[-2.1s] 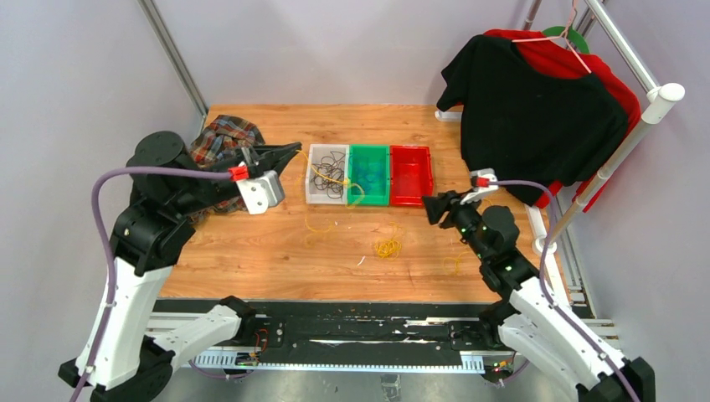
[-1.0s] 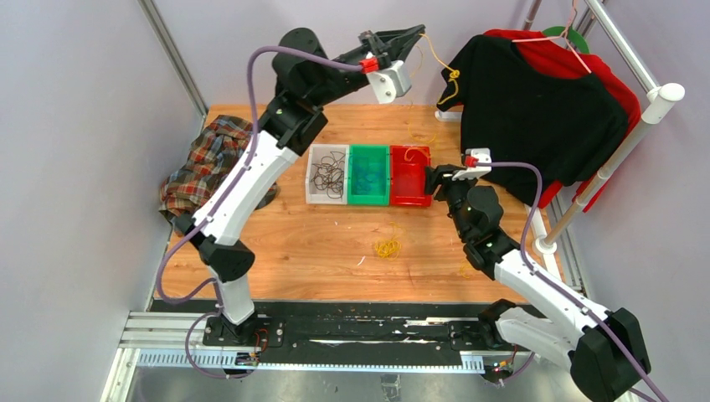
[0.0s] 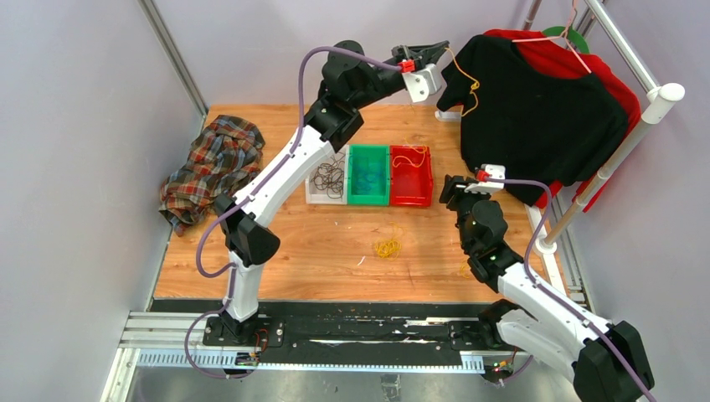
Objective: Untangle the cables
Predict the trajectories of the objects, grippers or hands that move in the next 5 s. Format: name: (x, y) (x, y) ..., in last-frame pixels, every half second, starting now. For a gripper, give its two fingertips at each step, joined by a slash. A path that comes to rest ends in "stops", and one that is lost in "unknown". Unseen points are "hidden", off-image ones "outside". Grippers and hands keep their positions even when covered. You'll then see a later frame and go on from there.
yellow cable: (440, 119) (417, 164) (412, 179) stops
yellow cable: (465, 268) (465, 268) (465, 268) (465, 268) (465, 268) (465, 268) (465, 267) (466, 263) (459, 251) (449, 191) (423, 160)
robot's left gripper: (448, 45)/(448, 45) (432, 104)/(432, 104) (411, 142)/(411, 142) (414, 159)/(414, 159) (408, 184)/(407, 187) (407, 158)/(401, 189) (363, 200)/(363, 230) (360, 219)/(364, 247) (368, 225)/(371, 253) (348, 187)/(361, 218) (295, 158)/(321, 183)
robot's right gripper: (449, 174)/(467, 176) (452, 178)/(469, 180) (461, 185)/(475, 189) (471, 184)/(484, 189) (471, 192)/(485, 197) (463, 205)/(485, 211) (458, 218)/(480, 223) (457, 223)/(466, 226) (462, 199)/(463, 200) (457, 121)/(458, 121) (424, 111)/(424, 111)

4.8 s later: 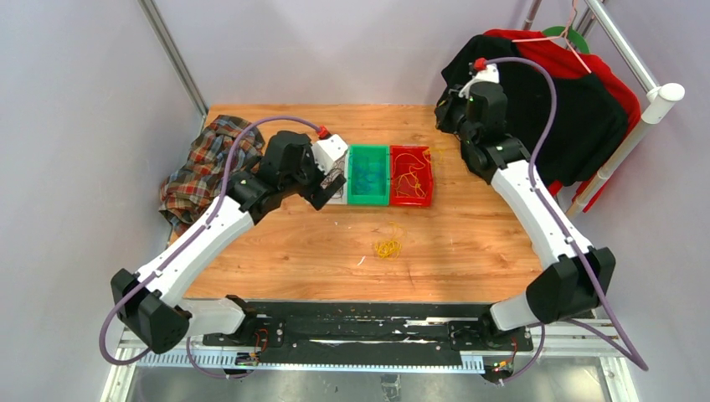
yellow cable: (428, 153) (410, 176) stops
tangled yellow cable: (387, 247) (387, 247) (387, 247) (387, 247) (387, 247) (387, 247) (385, 248) (365, 250) (337, 248) (340, 252) (334, 231)
robot's left gripper: (307, 163)/(331, 189) (293, 160)/(319, 186) (294, 161)/(319, 188) (296, 163)/(320, 190) (304, 171)/(325, 198) (303, 171)/(323, 200) (304, 176)/(323, 205) (312, 183)/(328, 213) (325, 200)/(333, 225) (325, 221)/(326, 222) (323, 208)/(323, 208)
robot's right gripper: (436, 110)/(436, 110) (402, 128)/(403, 128) (398, 156)/(399, 155) (403, 171)/(404, 171) (402, 156)/(421, 154) (384, 221)/(402, 214) (390, 235)/(396, 233) (365, 202)/(366, 201) (330, 222)/(331, 221) (327, 225)/(327, 224) (325, 228)/(337, 216)

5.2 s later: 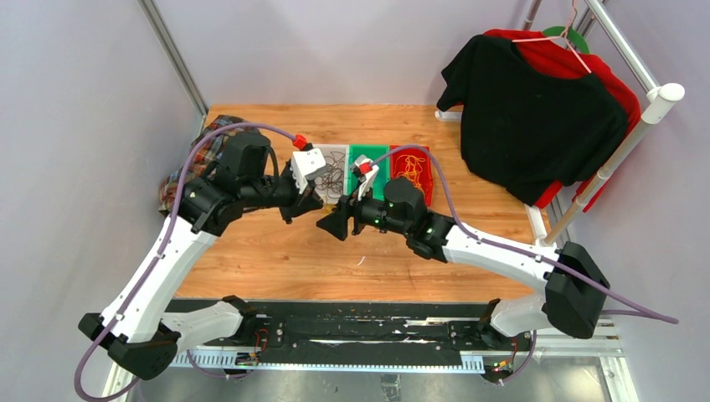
tangled yellow cable: (328, 211) (323, 224) (329, 212) (324, 181) (330, 133) (413, 143) (413, 183) (411, 175) (408, 154) (407, 145) (408, 135)
robot's left gripper: (323, 204)/(323, 204) (315, 185)/(315, 185) (290, 144)/(290, 144) (274, 109)/(274, 109) (227, 28)/(227, 28) (381, 75)/(381, 75) (405, 76)/(405, 76) (409, 46)/(409, 46) outside outside outside
robot's right gripper: (317, 223)/(331, 210) (323, 225)/(330, 218) (342, 243)/(347, 239) (362, 247)/(363, 246) (403, 234)/(404, 234) (427, 171)/(428, 171) (425, 173)/(438, 176) (441, 169)/(452, 173) (444, 172)/(454, 176) stops

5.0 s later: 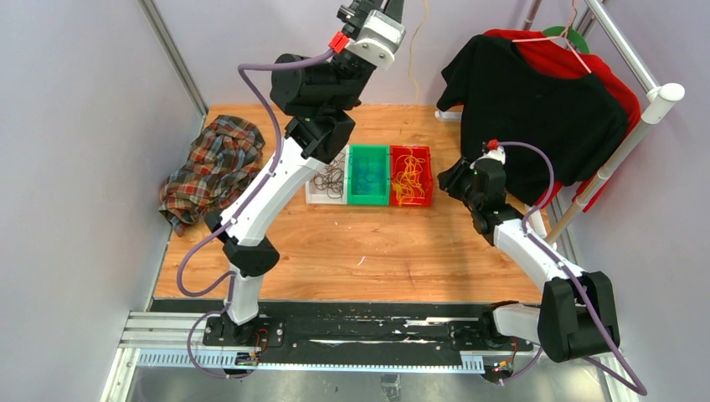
tangled yellow cable: (407, 139) (415, 116) (427, 135) (416, 119) (412, 135) (408, 151) (405, 165) (407, 169) (409, 174) stops
robot's left gripper: outside outside outside (432, 13)/(432, 13) (438, 42)/(438, 42) outside (428, 29)/(428, 29) (425, 38)/(425, 38) (417, 116)/(417, 116) (418, 144)/(418, 144) (408, 163)/(413, 185)
robot's right gripper: (441, 175)/(450, 179) (437, 174)/(446, 178) (438, 174)/(447, 178) (447, 179)/(455, 183) (447, 181)/(454, 186) (445, 182)/(452, 186) (445, 182)/(452, 186) (448, 183)/(455, 186) (451, 183)/(458, 187) (455, 184)/(462, 188) (456, 185)/(468, 193)

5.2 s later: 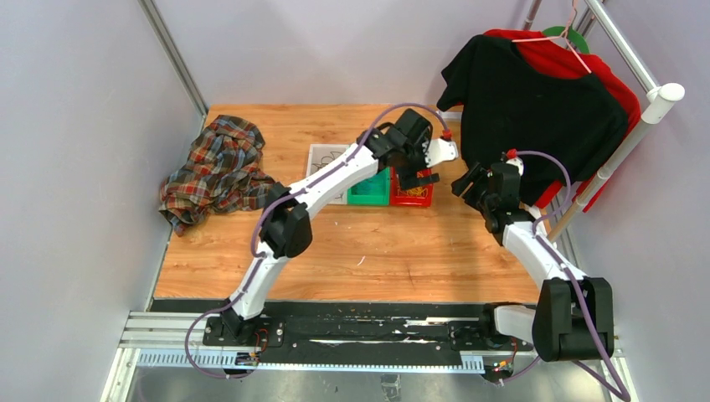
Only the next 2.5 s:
robot's left gripper: (410, 154)/(416, 184) (306, 137)/(329, 162) (259, 204)/(287, 213) (254, 199)/(283, 205) (247, 193)/(277, 196) unknown
robot's right gripper: (455, 183)/(471, 194) (453, 192)/(476, 198) (481, 206)/(506, 212) (478, 207)/(503, 211) (469, 202)/(494, 203) unknown

